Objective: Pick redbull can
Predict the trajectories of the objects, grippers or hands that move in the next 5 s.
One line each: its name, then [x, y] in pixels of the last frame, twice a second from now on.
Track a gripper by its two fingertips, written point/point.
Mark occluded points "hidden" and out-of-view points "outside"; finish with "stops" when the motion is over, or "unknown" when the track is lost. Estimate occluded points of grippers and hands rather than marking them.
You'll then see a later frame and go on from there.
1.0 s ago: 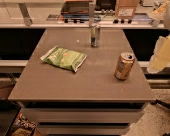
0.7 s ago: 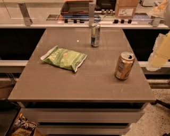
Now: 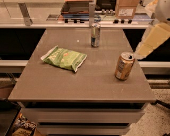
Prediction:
robot gripper: [138, 56]/[146, 8] [125, 47]/[140, 8] [114, 42]/[136, 11] [113, 40]/[135, 9] [107, 36]/[128, 8] [99, 31]/[119, 8] [95, 31]/[114, 11] [91, 31]/[110, 15] [90, 33]/[108, 19] [89, 35]/[106, 22] [89, 36]/[105, 24]

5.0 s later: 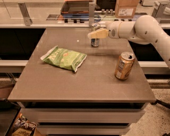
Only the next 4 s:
silver and blue Red Bull can: [95, 35] [95, 35] [95, 35] [95, 35] [95, 35] [94, 35] [95, 32] [97, 26] [98, 21]
robot gripper: [89, 36]/[105, 24] [88, 36]/[105, 25] [88, 34]/[101, 26] [88, 33]/[98, 27] [88, 32]/[96, 27] [88, 32]/[94, 27] [89, 28]/[94, 24] [91, 23]/[96, 18] [92, 17]/[97, 13]

